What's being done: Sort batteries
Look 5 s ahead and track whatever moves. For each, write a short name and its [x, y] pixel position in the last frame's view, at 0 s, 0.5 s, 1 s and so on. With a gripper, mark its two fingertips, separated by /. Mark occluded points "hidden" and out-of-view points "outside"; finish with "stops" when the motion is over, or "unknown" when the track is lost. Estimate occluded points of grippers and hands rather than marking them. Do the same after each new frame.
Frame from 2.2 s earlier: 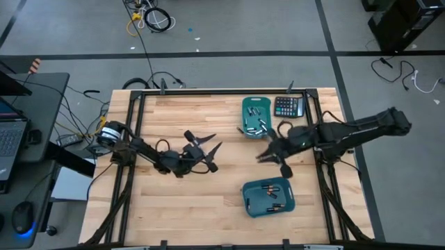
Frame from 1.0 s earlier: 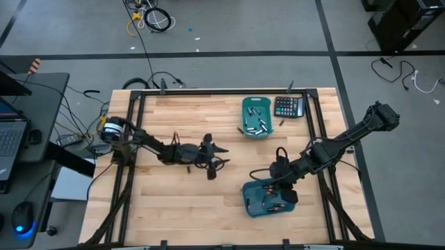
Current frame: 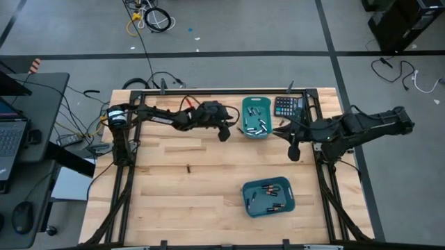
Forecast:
robot's left gripper: [233, 118]/[235, 123] [237, 119]/[239, 121] [237, 121]/[237, 121] [238, 123]/[238, 123] [239, 123]/[239, 123] [237, 127]/[237, 127] [235, 124]/[235, 124] [236, 124]/[236, 124] [233, 132]/[233, 132] [204, 147]/[204, 147] [179, 161]/[181, 162]

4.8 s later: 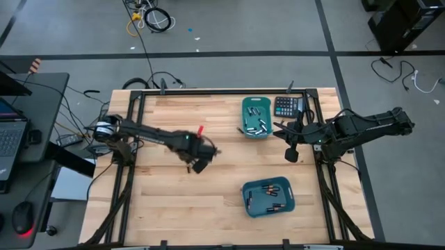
black and copper battery: [188, 169] hidden hidden hidden hidden hidden [198, 158] [219, 155] [244, 162] [255, 158] [248, 146]
robot's left gripper: [187, 155]/[188, 155] [180, 163]/[185, 166] [186, 167]/[193, 169] [186, 170]/[192, 171] [188, 170]/[190, 171] [189, 170]/[189, 170] [196, 163]/[196, 163] [215, 157]/[216, 157] [230, 153]/[230, 153] [257, 159]/[257, 160] [246, 144]/[246, 144]
robot's right gripper: [274, 135]/[274, 134] [274, 139]/[274, 139] [274, 143]/[274, 143] [274, 145]/[274, 145] [274, 146]/[274, 146] [274, 146]/[274, 146] [273, 146]/[273, 146] [259, 150]/[259, 150] [246, 159]/[246, 159] [276, 154]/[276, 154] [271, 150]/[271, 150]

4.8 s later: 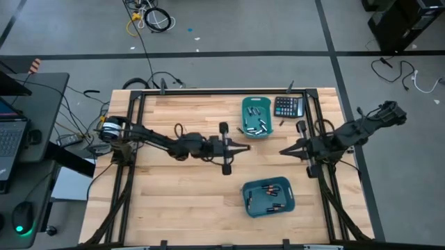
black and copper battery: [249, 147] [248, 146] [249, 148] [248, 147] [249, 147] [257, 156] [271, 188] [271, 196] [272, 200] stops
robot's left gripper: [250, 148]/[250, 149] [245, 144]/[246, 144] [247, 146]/[247, 147] [247, 146]/[247, 147] [247, 145]/[248, 148] [245, 146]/[246, 154] [241, 142]/[243, 150] [238, 139]/[241, 147] [235, 129]/[235, 136] [232, 119]/[234, 124] [235, 123]/[237, 129]
robot's right gripper: [281, 154]/[281, 154] [262, 148]/[262, 147] [250, 152]/[252, 143] [245, 149]/[247, 141] [245, 145]/[246, 144] [254, 156]/[254, 155] [272, 188]/[272, 186] stops

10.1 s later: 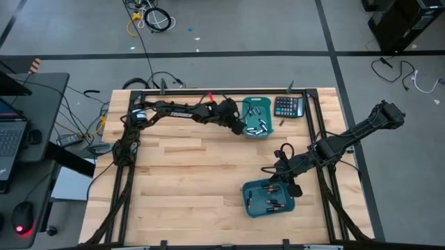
robot's left gripper: [236, 123]/[237, 123] [238, 125]/[238, 125] [238, 128]/[238, 128] [235, 132]/[235, 132] [234, 133]/[235, 137] [235, 135]/[237, 141] [235, 136]/[237, 140] [236, 136]/[237, 137] [234, 140]/[234, 140] [210, 112]/[211, 112] [208, 109]/[210, 113]

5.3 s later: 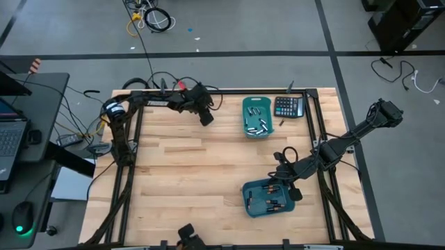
robot's left gripper: [206, 106]/[209, 111] [200, 104]/[203, 108] [202, 105]/[204, 110] [205, 107]/[207, 112] [202, 106]/[204, 111] [204, 109]/[206, 114] [205, 111]/[207, 114] [205, 111]/[205, 112] [207, 111]/[207, 111] [210, 111]/[210, 111] [204, 101]/[204, 101]

